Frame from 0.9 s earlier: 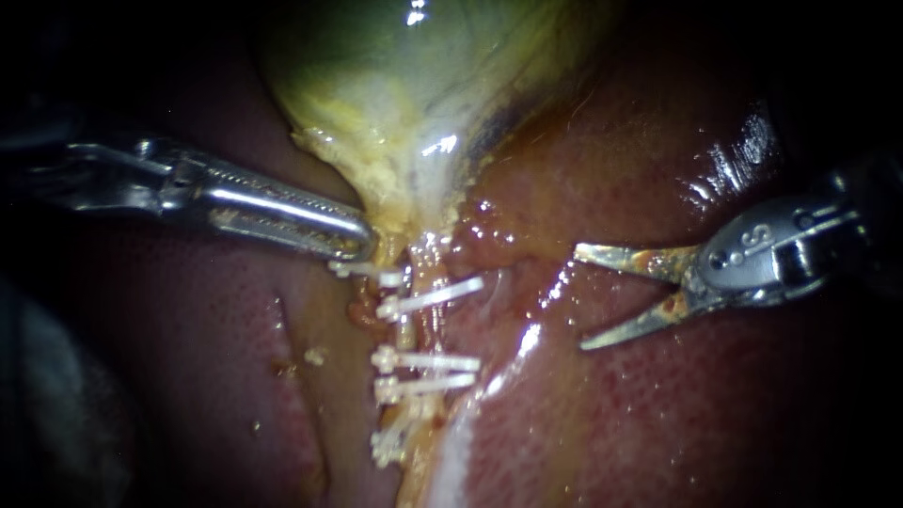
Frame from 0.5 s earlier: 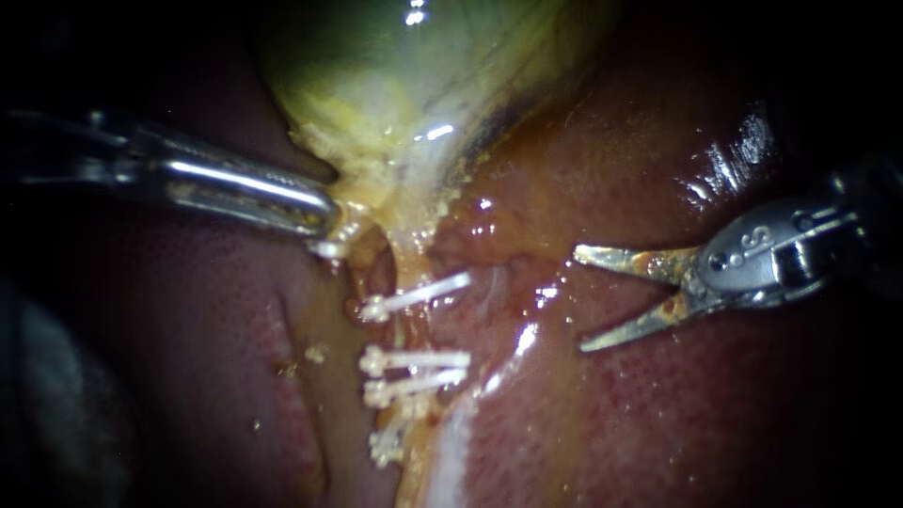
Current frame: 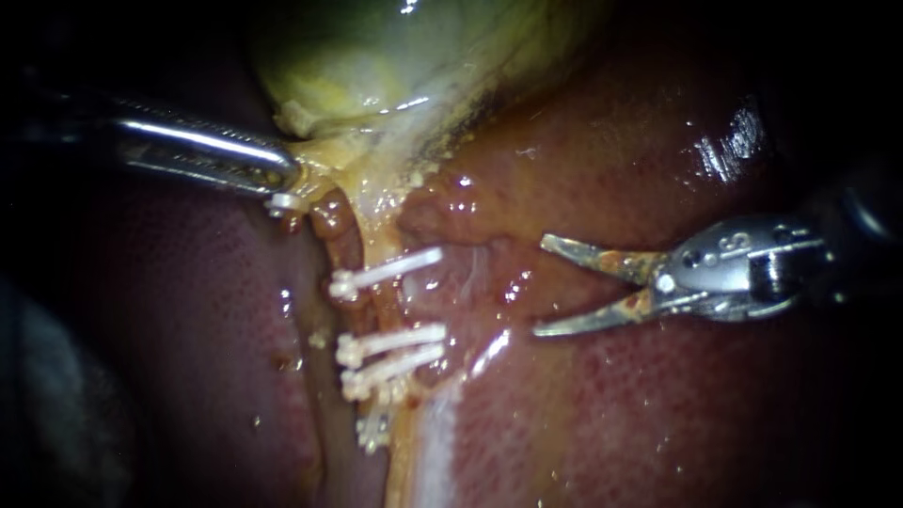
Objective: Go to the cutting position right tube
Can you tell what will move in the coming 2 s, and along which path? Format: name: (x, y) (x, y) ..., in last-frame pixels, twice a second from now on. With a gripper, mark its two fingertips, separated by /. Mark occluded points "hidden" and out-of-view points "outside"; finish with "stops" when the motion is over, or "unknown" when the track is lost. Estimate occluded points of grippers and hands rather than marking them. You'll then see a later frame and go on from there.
right gripper: (542, 240)/(533, 332) (453, 278)/(439, 354) (403, 278)/(382, 346) (368, 281)/(345, 346) (288, 270)/(286, 337)

